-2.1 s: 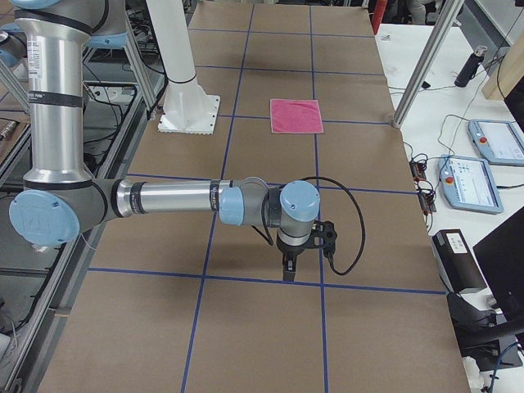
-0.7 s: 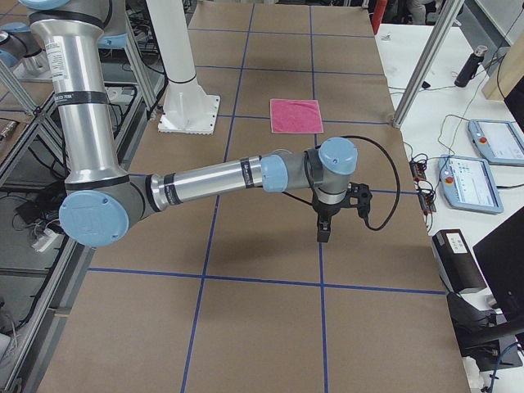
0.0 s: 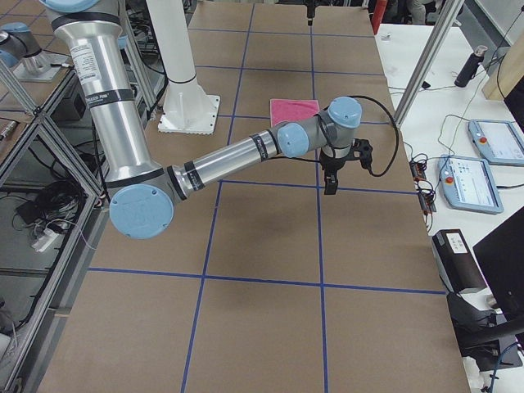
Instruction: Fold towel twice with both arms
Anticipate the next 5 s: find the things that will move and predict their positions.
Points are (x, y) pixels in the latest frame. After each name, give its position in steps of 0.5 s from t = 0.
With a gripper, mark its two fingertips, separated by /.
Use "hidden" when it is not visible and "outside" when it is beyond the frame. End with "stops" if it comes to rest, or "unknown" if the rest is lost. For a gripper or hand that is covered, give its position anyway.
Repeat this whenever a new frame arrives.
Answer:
robot's left gripper: (313, 15)/(311, 23) (301, 51)/(303, 55) (292, 76)/(295, 80) (286, 90)/(291, 93) (283, 92)/(287, 95) (276, 95)/(281, 99) (274, 98)/(277, 101) stops
robot's right gripper: (326, 171)/(328, 194) (323, 158)/(324, 180) (318, 143)/(318, 165) (315, 138)/(315, 160) stops

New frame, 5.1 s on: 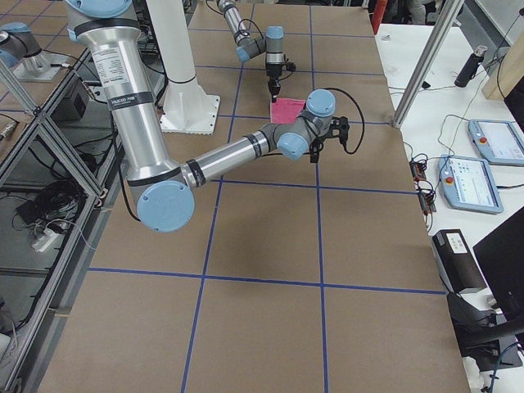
robot's right gripper: (313, 137)/(313, 158) (309, 127)/(307, 148) (300, 114)/(296, 132) (294, 113)/(291, 131) (292, 112)/(287, 129) (287, 110)/(280, 127) (281, 110)/(274, 126) (278, 113)/(271, 129) (276, 115)/(270, 130) stops

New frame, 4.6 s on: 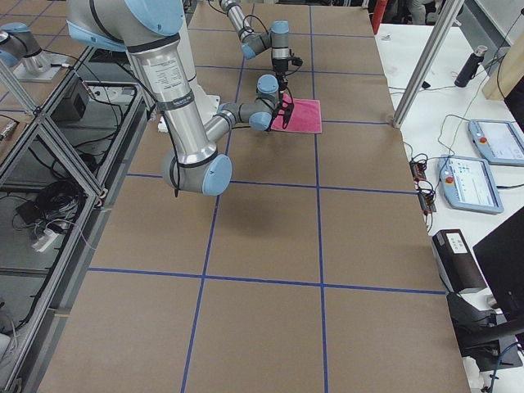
pink and grey towel: (297, 115) (297, 115) (297, 115) (297, 115) (299, 114) (301, 113) (304, 113) (306, 113) stops
robot's left gripper: (280, 98)/(280, 98) (280, 98)/(280, 98) (281, 98)/(281, 98) (281, 98)/(281, 98) (282, 97)/(282, 97) (291, 95)/(291, 95) (301, 95)/(301, 95) (304, 94)/(304, 94) (308, 95)/(308, 95) (311, 96)/(312, 96) (313, 97)/(313, 97)
robot's right gripper: (275, 116)/(269, 129) (275, 117)/(270, 128) (274, 118)/(270, 128) (272, 123)/(272, 124) (274, 122)/(274, 122) (283, 120)/(283, 120) (292, 119)/(292, 119) (303, 119)/(303, 119) (308, 117)/(308, 117) (312, 119)/(312, 119) (314, 120)/(314, 120)

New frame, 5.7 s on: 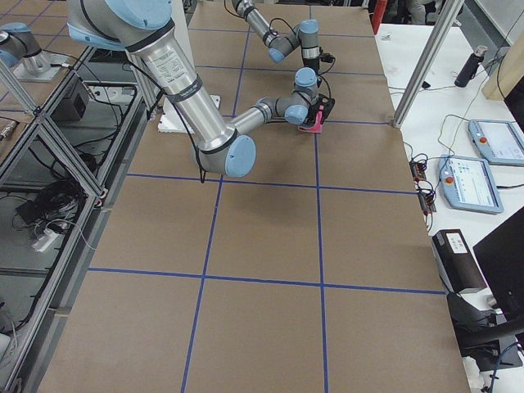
pink and grey towel: (309, 115) (310, 115) (311, 115) (311, 115) (311, 115) (311, 115) (311, 115) (311, 115) (302, 115) (294, 115) (281, 110)
robot's left gripper: (313, 97)/(313, 97) (313, 96)/(316, 97) (311, 92)/(321, 95) (320, 85)/(331, 86) (323, 81)/(334, 82) stops
robot's right gripper: (314, 121)/(314, 121) (316, 116)/(313, 122) (320, 109)/(312, 124) (321, 107)/(312, 122) (315, 109)/(306, 124) (307, 115)/(297, 128) (305, 118)/(297, 129) (303, 125)/(301, 128) (297, 122)/(297, 122) (279, 112)/(279, 112) (259, 95)/(259, 95)

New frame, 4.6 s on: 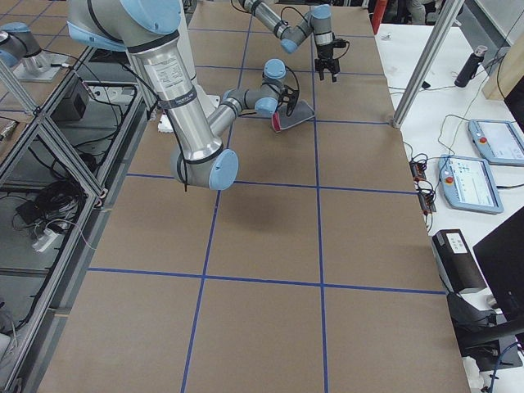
pink and grey towel: (292, 115) (279, 109) (274, 106) stops
robot's left gripper: (322, 80)/(333, 82) (320, 80)/(331, 82) (320, 80)/(330, 82) (320, 79)/(330, 82) (320, 75)/(330, 77) (317, 57)/(325, 59) (314, 54)/(321, 56) stops
robot's right gripper: (275, 110)/(275, 110) (258, 93)/(258, 93) (260, 86)/(259, 89) (267, 81)/(261, 95) (279, 89)/(273, 104) (285, 94)/(280, 109) (294, 94)/(288, 110) (298, 94)/(293, 109) (299, 95)/(293, 110) (301, 98)/(296, 113) (307, 98)/(302, 113)

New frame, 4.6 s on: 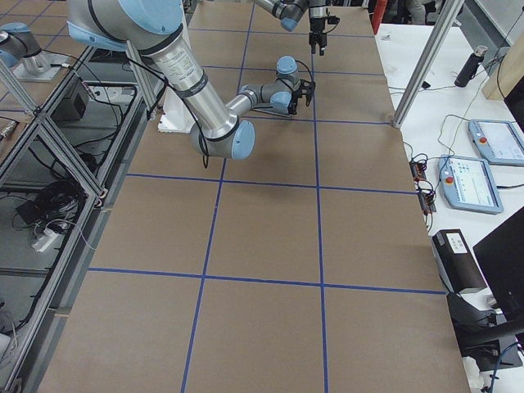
robot's left gripper: (313, 54)/(321, 56) (313, 54)/(321, 56) (303, 55)/(311, 55) (272, 70)/(280, 71) (256, 82)/(262, 85) (253, 87)/(259, 90) (252, 89)/(257, 92) (252, 91)/(256, 94) stops
robot's right gripper: (301, 98)/(296, 113) (309, 97)/(304, 112) (327, 98)/(321, 115) (339, 109)/(334, 127) stops

